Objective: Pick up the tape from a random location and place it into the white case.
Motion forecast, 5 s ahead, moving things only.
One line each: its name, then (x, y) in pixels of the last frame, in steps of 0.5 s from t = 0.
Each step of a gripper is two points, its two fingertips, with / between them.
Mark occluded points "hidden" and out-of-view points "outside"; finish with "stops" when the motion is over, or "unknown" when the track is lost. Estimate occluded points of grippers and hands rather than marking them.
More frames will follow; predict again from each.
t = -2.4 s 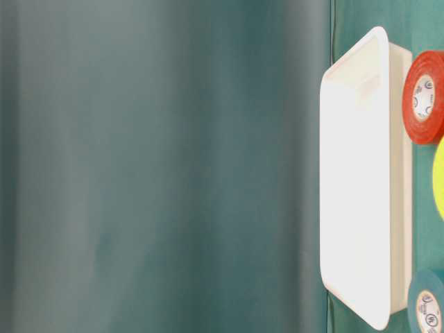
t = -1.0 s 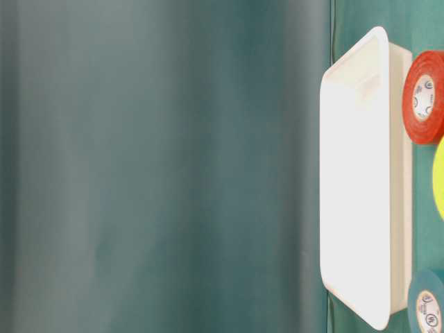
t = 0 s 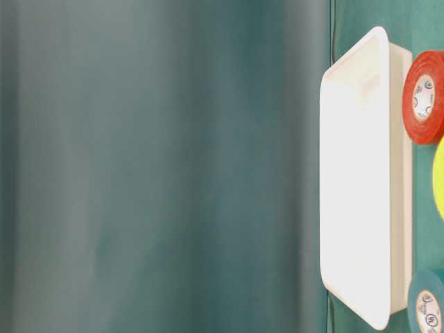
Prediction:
black robot gripper: outside outside (82, 248)/(112, 228) (56, 84)/(83, 94) (79, 18)/(99, 45) (97, 20)/(114, 46) (190, 21)/(195, 49) (226, 42)/(222, 66) (224, 39)/(221, 64) (244, 38)/(236, 63) (307, 40)/(302, 63)

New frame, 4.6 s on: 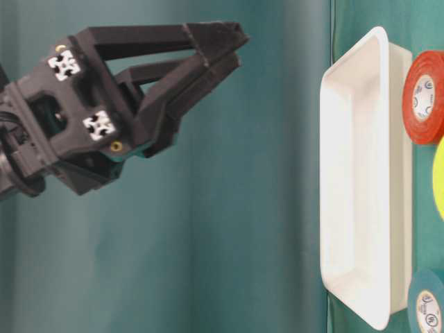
white tape roll: hidden hidden hidden hidden hidden hidden hidden hidden hidden (438, 58) (328, 68)
black robot gripper: (248, 38)/(239, 62) (323, 41)/(318, 63) (398, 44)/(396, 64) outside outside outside outside outside outside (443, 56)/(443, 67) (341, 69)/(342, 81)

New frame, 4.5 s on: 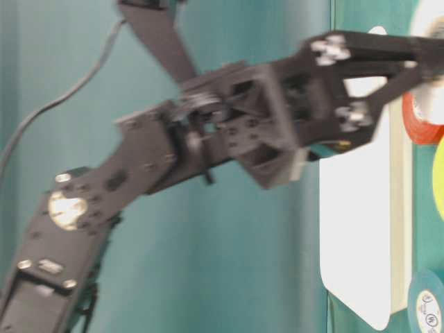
white tape roll: (438, 58) (329, 68) (220, 78) (173, 82) (173, 82) (174, 89) (177, 101) (186, 139) (189, 165) (191, 166) (192, 166)
black robot gripper: (443, 56)/(443, 67) (342, 69)/(343, 80) (240, 83)/(242, 94) (197, 89)/(200, 100) (196, 89)/(200, 101) (196, 97)/(199, 107) (194, 109)/(197, 119) (197, 144)/(197, 150) (196, 168)/(195, 173) (197, 169)/(197, 173) (199, 169)/(199, 173)

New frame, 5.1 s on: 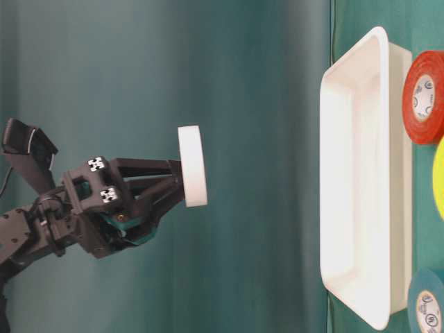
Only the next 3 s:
white tape roll: (193, 166) (250, 178) (307, 189) (353, 198) (360, 199) (364, 199) (369, 200)
black robot gripper: (200, 169)/(199, 173) (255, 181)/(253, 184) (311, 193)/(306, 195) (358, 201)/(351, 202) (365, 202)/(359, 203) (366, 200)/(356, 208) (367, 197)/(352, 218)

